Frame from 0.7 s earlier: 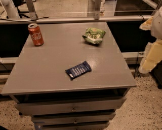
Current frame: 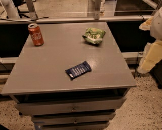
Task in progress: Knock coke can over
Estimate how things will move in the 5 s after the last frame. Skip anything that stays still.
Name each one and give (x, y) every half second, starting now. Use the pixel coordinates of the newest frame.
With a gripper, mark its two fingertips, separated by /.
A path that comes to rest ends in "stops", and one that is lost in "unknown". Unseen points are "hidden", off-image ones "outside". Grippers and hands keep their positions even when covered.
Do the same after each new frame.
red coke can: (36, 35) (36, 35) (36, 35) (36, 35) (36, 35) (36, 35) (36, 35) (36, 35) (36, 35) (36, 35) (39, 34)
robot gripper: (140, 71)/(140, 28) (119, 66)/(122, 29) (98, 56)/(105, 27) (78, 46)/(88, 22) (67, 41)/(80, 20) (61, 39)/(74, 19) (55, 38)/(69, 19) (43, 38)/(58, 21) (33, 39)/(47, 23) (31, 38)/(38, 27) (34, 36)/(41, 29)

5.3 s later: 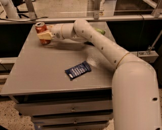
red coke can: (43, 34) (48, 32) (51, 32) (56, 34) (62, 39) (59, 42) (55, 44) (53, 45) (53, 47) (52, 46) (51, 45)
robot gripper: (38, 36)/(44, 28) (43, 35)/(49, 27) (48, 36)/(51, 27) (54, 39)/(55, 30) (62, 44)/(61, 34) (59, 47)/(57, 37) (56, 50)/(52, 39) (56, 52)/(49, 39) (59, 55)/(46, 36) (60, 55)/(47, 36) (63, 54)/(54, 33)

